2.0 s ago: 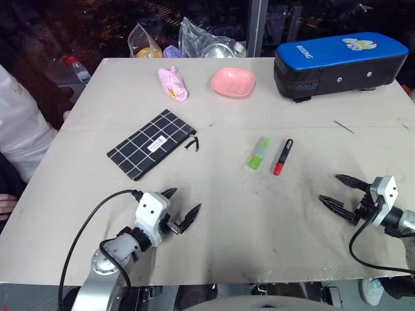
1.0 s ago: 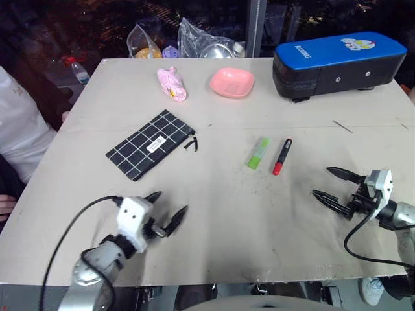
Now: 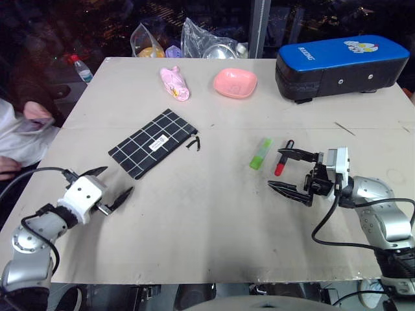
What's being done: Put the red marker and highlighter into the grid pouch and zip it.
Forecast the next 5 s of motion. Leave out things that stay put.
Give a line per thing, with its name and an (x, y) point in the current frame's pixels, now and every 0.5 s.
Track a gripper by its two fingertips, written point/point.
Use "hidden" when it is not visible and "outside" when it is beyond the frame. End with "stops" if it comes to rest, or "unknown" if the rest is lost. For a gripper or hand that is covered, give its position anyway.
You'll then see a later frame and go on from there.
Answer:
black grid pouch: (153, 144) (153, 144) (163, 138) (174, 127) (179, 122) (183, 115) (219, 135) (222, 141) (220, 142) stops
left gripper: (108, 167)/(134, 187) (119, 149)/(140, 172) (132, 138)/(150, 162) (148, 125)/(165, 149) (159, 121)/(170, 137) (167, 119)/(171, 125) (202, 141)/(205, 146) (207, 154)/(211, 158) (207, 157)/(211, 161) (204, 154)/(207, 158) (206, 154)/(209, 158)
right gripper: (278, 150)/(268, 182) (278, 148)/(267, 179) (278, 147)/(267, 177) (279, 143)/(267, 172) (280, 140)/(265, 167) (281, 136)/(265, 163) (268, 131)/(248, 148) (266, 128)/(246, 140) (257, 129)/(254, 132) (250, 137)/(247, 141) (237, 146)/(235, 151)

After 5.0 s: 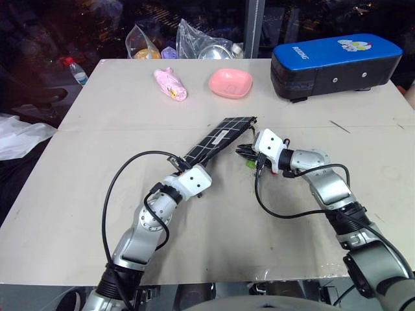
right gripper: (237, 146)/(235, 151) (246, 132)/(243, 141) (250, 123)/(247, 127) (244, 132)/(242, 135) (235, 142)/(233, 146) (231, 147)/(229, 150) (226, 148)/(225, 151) (217, 150)/(216, 154) (210, 150)/(209, 154) (239, 131)/(232, 153) (243, 128)/(242, 131)

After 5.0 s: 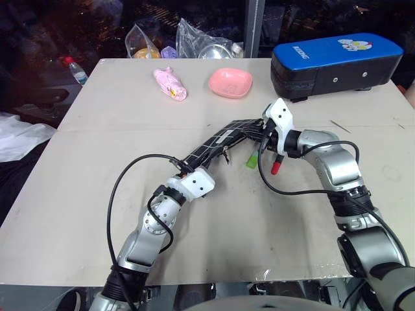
black grid pouch: (222, 140) (222, 141) (223, 141) (221, 140) (218, 139) (218, 134) (217, 134) (216, 134) (216, 134) (217, 133) (219, 133)
red and black marker: (281, 156) (281, 156) (281, 156) (281, 156) (281, 156) (281, 156) (281, 156) (281, 155) (285, 150) (276, 113) (250, 126)
left gripper: (208, 153)/(212, 156) (208, 153)/(212, 156) (208, 153)/(212, 156) (208, 150)/(212, 154) (208, 147)/(212, 150) (208, 143)/(212, 146) (204, 142)/(207, 145) (204, 142)/(207, 144) stops
right gripper: (243, 128)/(242, 131) (247, 127)/(246, 130) (248, 127)/(247, 130) (236, 133)/(235, 137) (224, 137)/(222, 142) (228, 122)/(221, 142) (271, 117)/(254, 142) (286, 141)/(269, 155) (287, 149)/(282, 151) (279, 112)/(276, 121) (254, 119)/(253, 127)

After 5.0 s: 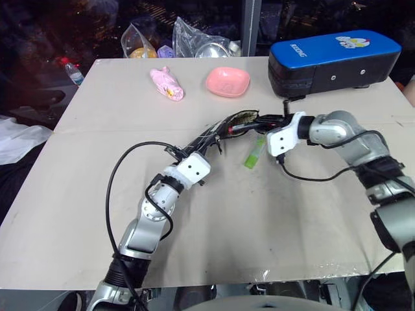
black grid pouch: (219, 133) (220, 132) (219, 133) (217, 130) (217, 130) (217, 130) (219, 129) (228, 130) (230, 130) (230, 129) (239, 136)
red and black marker: (250, 126) (226, 133) (220, 130) (220, 128) (219, 128) (219, 128) (221, 128) (230, 128) (233, 129) (232, 128) hidden
green highlighter: (255, 152) (255, 152) (255, 152) (255, 152) (254, 152) (253, 150) (284, 110) (262, 114) (246, 128) (241, 132) (242, 130)
left gripper: (206, 140)/(210, 143) (207, 141)/(211, 144) (206, 141)/(209, 144) (201, 139)/(204, 141) (201, 141)/(204, 143) (202, 141)/(205, 143) (204, 138)/(207, 140) (210, 138)/(213, 141) (213, 139)/(216, 142) (217, 142)/(220, 145) (221, 145)/(224, 148)
right gripper: (254, 119)/(253, 127) (221, 130)/(221, 137) (238, 87)/(239, 122) (272, 128)/(250, 141) (265, 146)/(246, 151) (257, 147)/(248, 150) (285, 109)/(279, 116) (263, 107)/(261, 119) (240, 121)/(241, 134) (239, 125)/(238, 144) (272, 129)/(263, 157)

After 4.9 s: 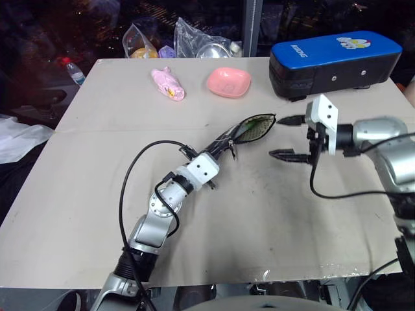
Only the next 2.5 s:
black grid pouch: (237, 134) (245, 142) (246, 142) (246, 142) (246, 143) (241, 141)
left gripper: (219, 144)/(222, 146) (228, 152)/(231, 155) (228, 153)/(231, 157) (228, 154)/(231, 157) (229, 154)/(232, 158) (222, 152)/(225, 156)
right gripper: (276, 122)/(269, 153) (253, 155)/(239, 176) (243, 157)/(238, 165) (245, 152)/(244, 155) (279, 134)/(278, 137) (298, 132)/(297, 135)

